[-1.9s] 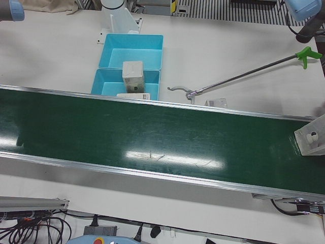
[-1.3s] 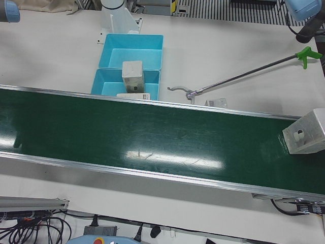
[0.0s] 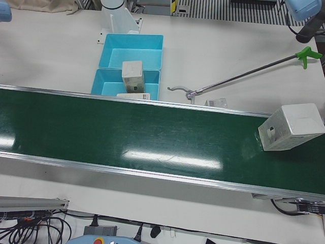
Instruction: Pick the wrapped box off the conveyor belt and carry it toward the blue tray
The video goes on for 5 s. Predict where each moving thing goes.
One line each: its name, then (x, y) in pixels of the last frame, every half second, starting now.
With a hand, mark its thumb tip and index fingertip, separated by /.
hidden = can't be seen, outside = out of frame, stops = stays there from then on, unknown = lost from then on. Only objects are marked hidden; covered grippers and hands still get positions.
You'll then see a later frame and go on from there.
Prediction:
large white wrapped box: (289, 127) (279, 126) (268, 125) (258, 124) (248, 122) (237, 121) (227, 120) (216, 119) (206, 118) (195, 116) (184, 115)
small printed wrapped box: hidden hidden (316, 117) (314, 116) (309, 113) (300, 108) (296, 104) (294, 99) (292, 94) (290, 91) (288, 87)
human hand: outside outside (319, 116)/(314, 112) (322, 119)/(319, 115) (323, 120)/(318, 115) (320, 119)/(310, 115) (318, 114)/(304, 108) (317, 104)/(297, 96) (315, 94)/(290, 84) (311, 94)/(289, 84) (307, 94)/(288, 85)

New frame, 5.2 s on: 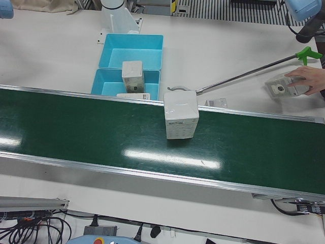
large white wrapped box: (181, 114) (170, 113) (159, 112) (149, 111) (139, 110) (129, 109) (120, 108) (110, 107) (101, 106) (92, 105) (83, 104)

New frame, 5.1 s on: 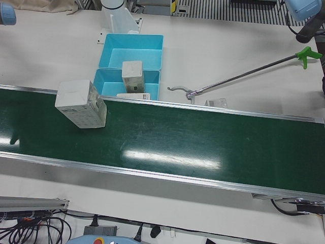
large white wrapped box: (82, 104) (72, 103) (63, 102) (54, 101) (46, 100) (37, 99) (28, 99) (20, 91) (10, 78) (32, 63) (60, 55)
small pale wrapped box: (216, 105) (216, 105) (216, 105) (216, 105) (216, 105) (216, 105) (216, 105) (216, 105) (216, 105) (216, 105) (229, 105)
five-fingered robot hand: outside outside outside (12, 72)/(1, 116) (13, 72)/(4, 115) (13, 71)/(8, 113) (14, 70)/(13, 111) (10, 66)/(12, 105) (2, 59)/(8, 95) (20, 46)/(25, 78) (47, 37)/(50, 65)

